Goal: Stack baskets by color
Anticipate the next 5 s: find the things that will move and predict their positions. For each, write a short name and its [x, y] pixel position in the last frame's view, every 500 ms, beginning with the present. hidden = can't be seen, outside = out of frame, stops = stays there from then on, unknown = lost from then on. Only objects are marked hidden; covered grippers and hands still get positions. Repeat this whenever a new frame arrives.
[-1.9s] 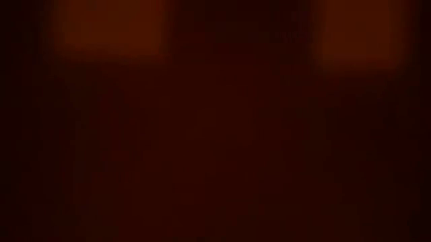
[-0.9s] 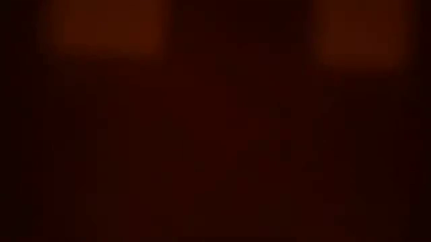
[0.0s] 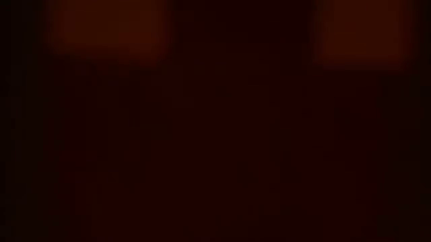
orange slotted basket: [215, 121] [202, 121] [215, 121] stops

